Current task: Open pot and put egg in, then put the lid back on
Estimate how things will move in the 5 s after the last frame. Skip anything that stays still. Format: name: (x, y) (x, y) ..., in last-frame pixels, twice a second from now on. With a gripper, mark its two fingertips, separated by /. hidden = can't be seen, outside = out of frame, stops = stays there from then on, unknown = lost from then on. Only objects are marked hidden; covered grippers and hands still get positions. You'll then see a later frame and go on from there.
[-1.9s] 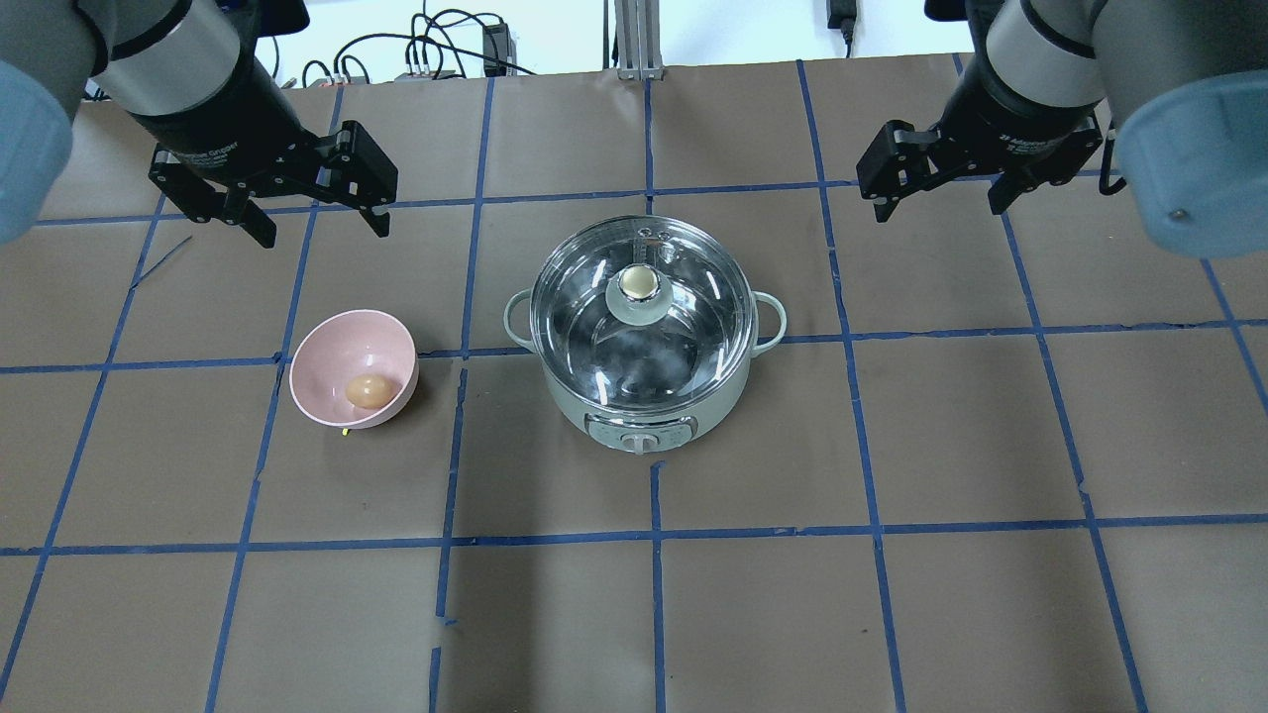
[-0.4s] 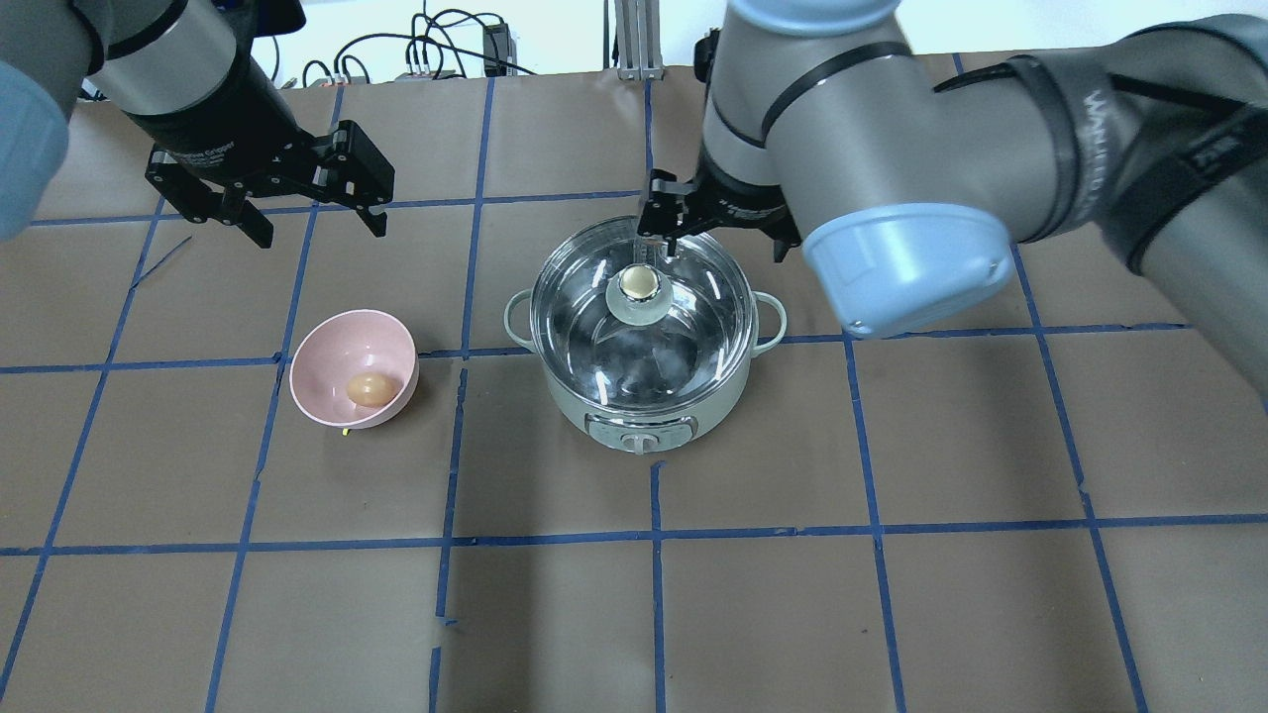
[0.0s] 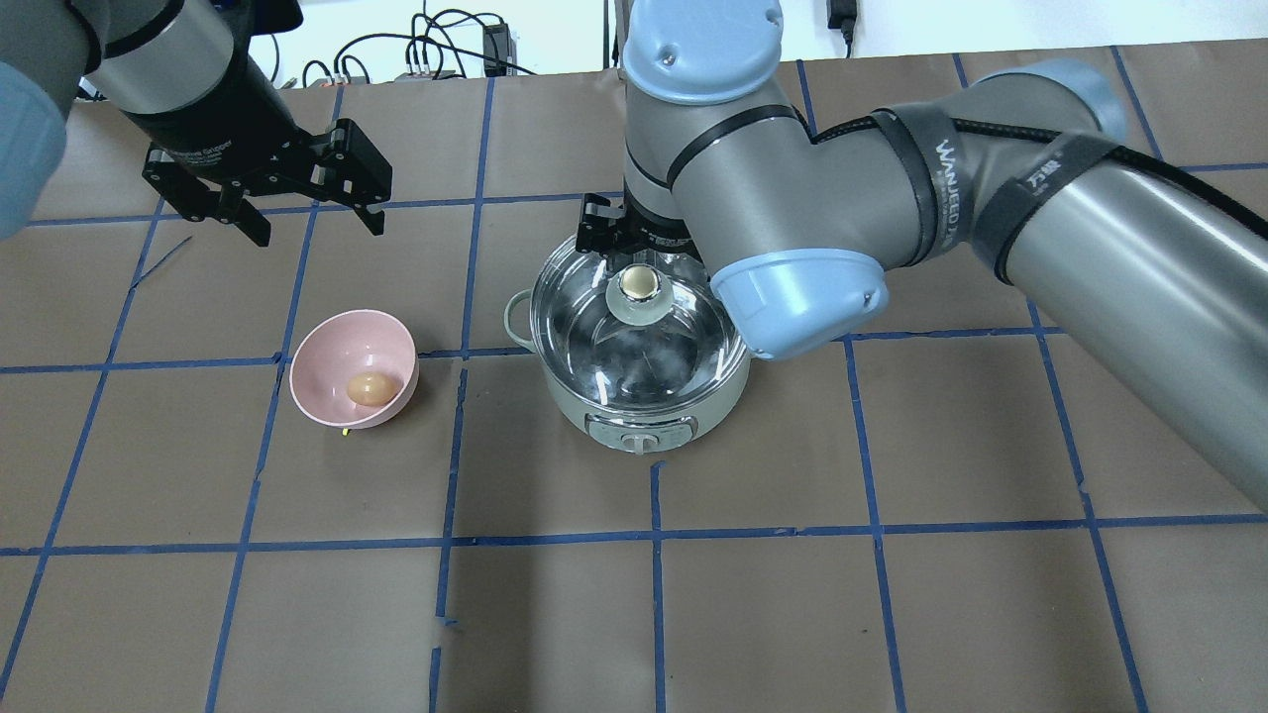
glass pot lid: (644, 313) (644, 313) (644, 313) (644, 313) (641, 313) (701, 291) (787, 259) (867, 236) (920, 242) (920, 260) (918, 263)
robot's left gripper: (273, 237)/(377, 226) (273, 236)/(376, 225) (273, 238)/(376, 227) (274, 245)/(377, 234) (288, 285)/(380, 273) (299, 324)/(378, 316) (308, 347)/(379, 344) (322, 361)/(390, 358) stops
robot's right gripper: (618, 260)/(708, 271) (596, 270)/(681, 281) (594, 274)/(677, 285) (599, 280)/(674, 289) (607, 281)/(667, 289) (625, 269)/(670, 274) (733, 224)/(783, 225) (863, 193)/(917, 193) (911, 205)/(965, 205) (904, 221)/(957, 222) (902, 224)/(956, 225)

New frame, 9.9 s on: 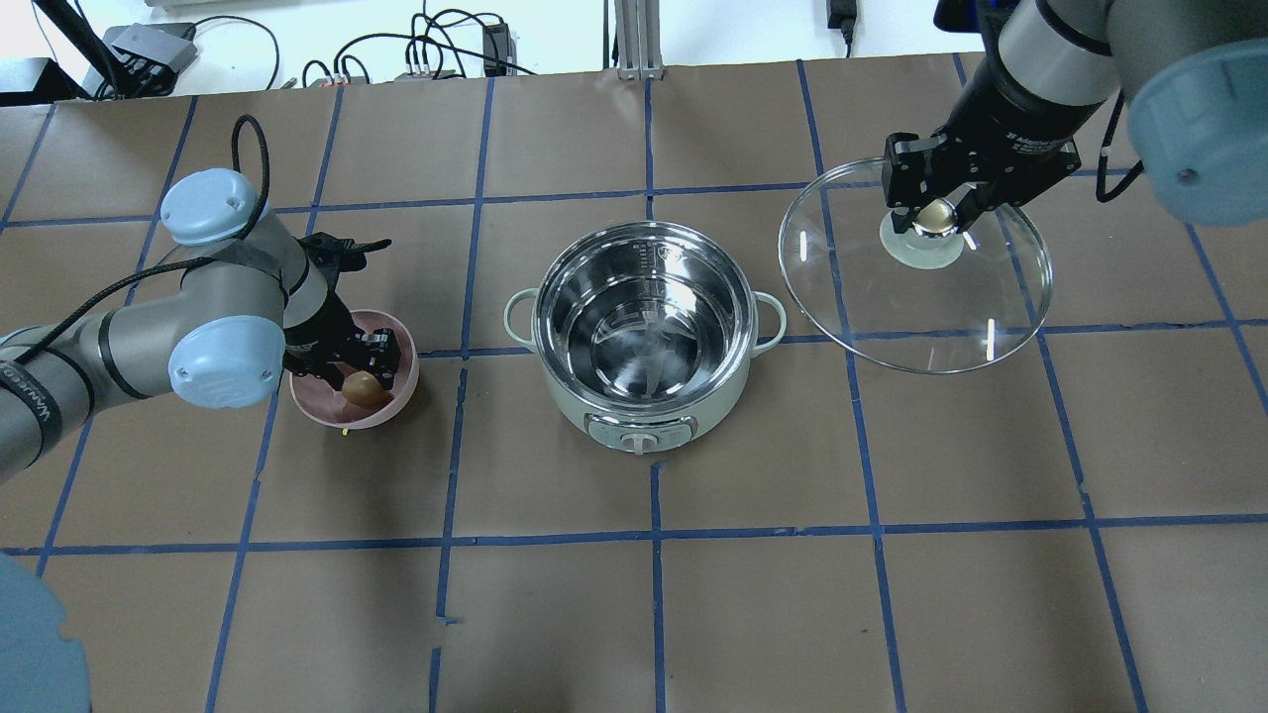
glass pot lid: (915, 265) (915, 265) (915, 265) (915, 265) (915, 265) (915, 265) (915, 265) (915, 268) (915, 269) (904, 268) (804, 272)
brown egg: (365, 388) (361, 384) (357, 371) (372, 337) (510, 300) (605, 304) (630, 321) (637, 332) (641, 341) stops
robot's left gripper: (345, 384)/(388, 383) (343, 383)/(387, 381) (334, 373)/(379, 371) (339, 330)/(389, 326) (477, 282)/(530, 276) (583, 298)/(633, 291) (609, 328)/(657, 324) (615, 333)/(663, 328) (615, 330)/(662, 326) (589, 310)/(664, 306) (476, 286)/(568, 285)
robot's right gripper: (901, 225)/(954, 226) (901, 225)/(954, 226) (901, 225)/(954, 226) (901, 226)/(954, 227) (901, 226)/(954, 227) (901, 227)/(954, 227) (901, 227)/(953, 228) (900, 229)/(953, 230) (900, 229)/(953, 230) (899, 228)/(952, 229) (792, 233)/(845, 235)

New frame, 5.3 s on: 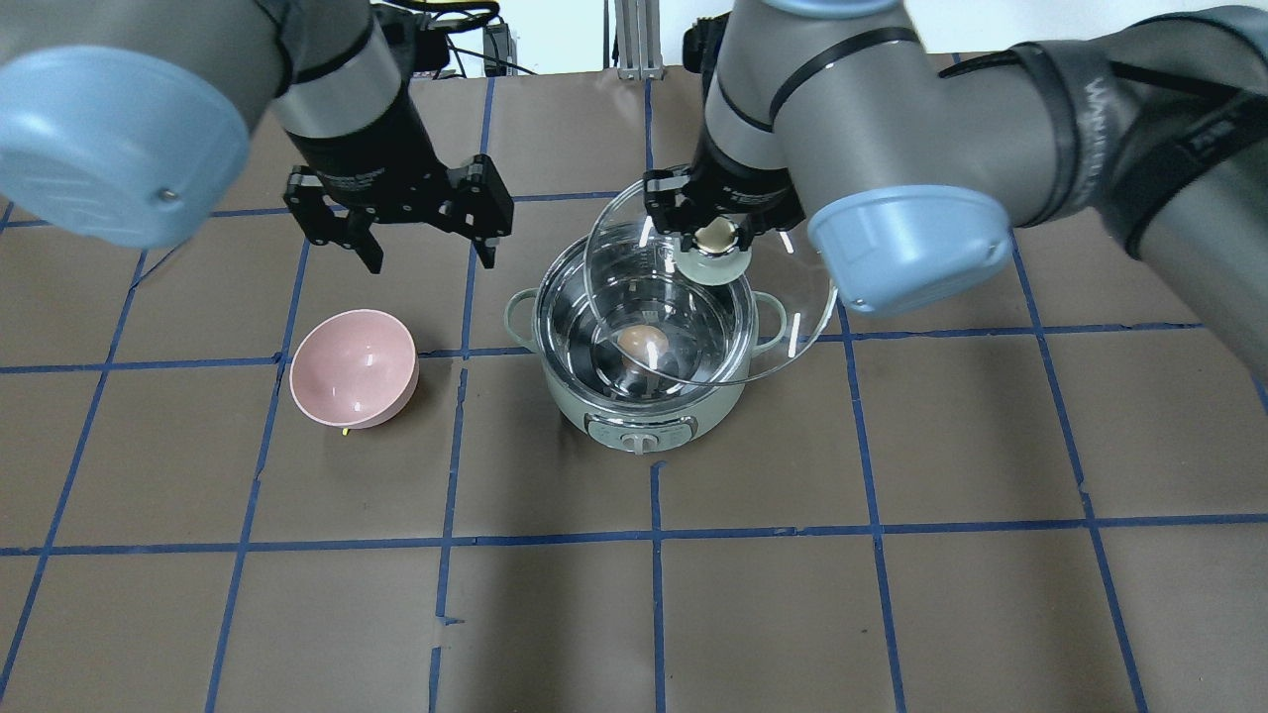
glass pot lid: (709, 277) (640, 300) (638, 324) (638, 328) (637, 325) (638, 320) stops
brown egg: (642, 343) (640, 343) (639, 343) (636, 343) (637, 343) (642, 343) (640, 348) (638, 355) (637, 373) (634, 392) (635, 392)
robot's left gripper: (390, 266)/(492, 261) (330, 251)/(437, 241) (322, 244)/(429, 239) stops
robot's right gripper: (694, 241)/(745, 241) (615, 270)/(663, 269) (617, 298)/(663, 297) (616, 303)/(662, 301) (614, 298)/(660, 296) (615, 294)/(660, 291) stops

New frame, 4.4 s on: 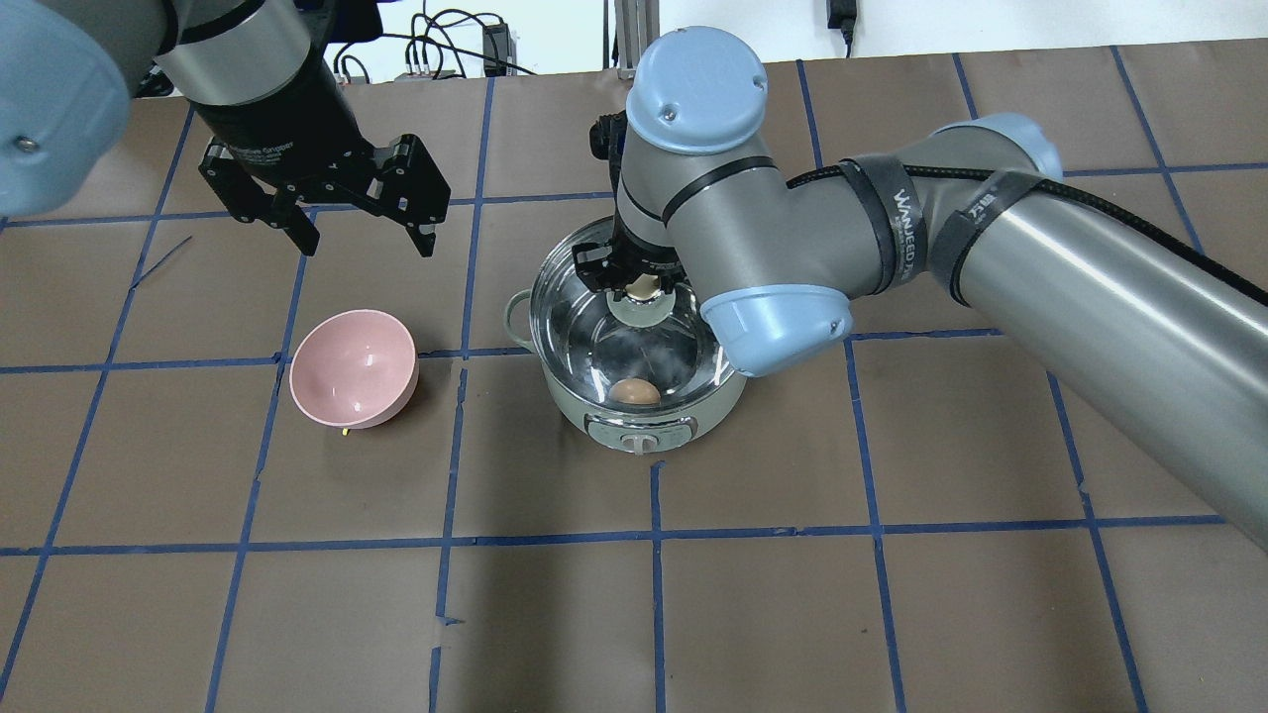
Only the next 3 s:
robot's right gripper: (620, 290)/(664, 285) (620, 292)/(665, 286) (603, 282)/(687, 272) (708, 196)/(799, 196) (831, 175)/(935, 178) (860, 198)/(967, 194) (886, 197)/(993, 193)

